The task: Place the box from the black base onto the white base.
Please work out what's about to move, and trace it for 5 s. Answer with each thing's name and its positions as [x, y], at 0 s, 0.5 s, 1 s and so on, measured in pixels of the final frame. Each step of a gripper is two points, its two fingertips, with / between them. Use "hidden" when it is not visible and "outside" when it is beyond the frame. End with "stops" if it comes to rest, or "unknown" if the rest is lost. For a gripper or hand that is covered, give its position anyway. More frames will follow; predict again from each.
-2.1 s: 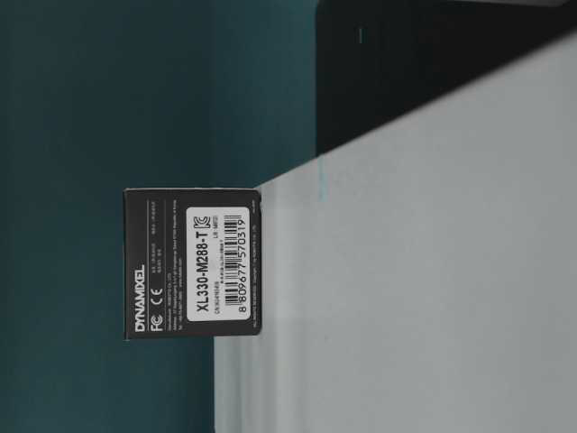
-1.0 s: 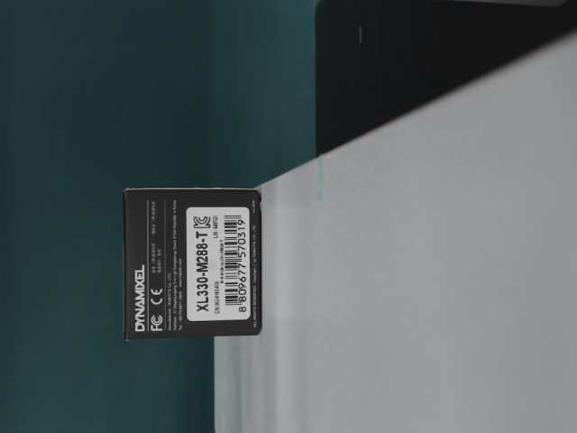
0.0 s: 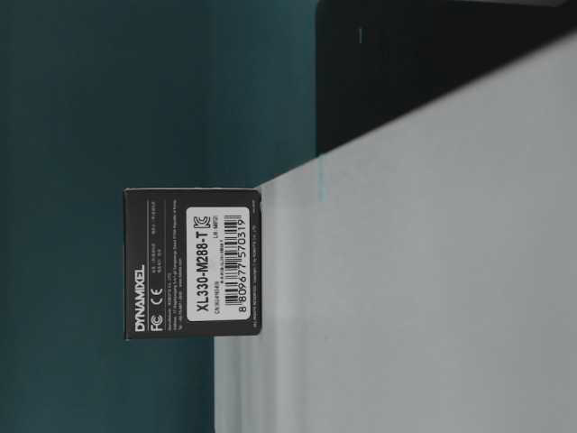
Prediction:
black Dynamixel box: [523, 2] [523, 2] [451, 2] [279, 9] [206, 93] [133, 177] [129, 255] [162, 289] [188, 291] [198, 286] [197, 278]
black gripper: outside outside outside outside outside [171, 224]/[162, 215] [196, 264]/[184, 249] [229, 294]/[215, 276] [257, 294]/[241, 276] [282, 298]/[258, 277] [267, 301]/[240, 275]

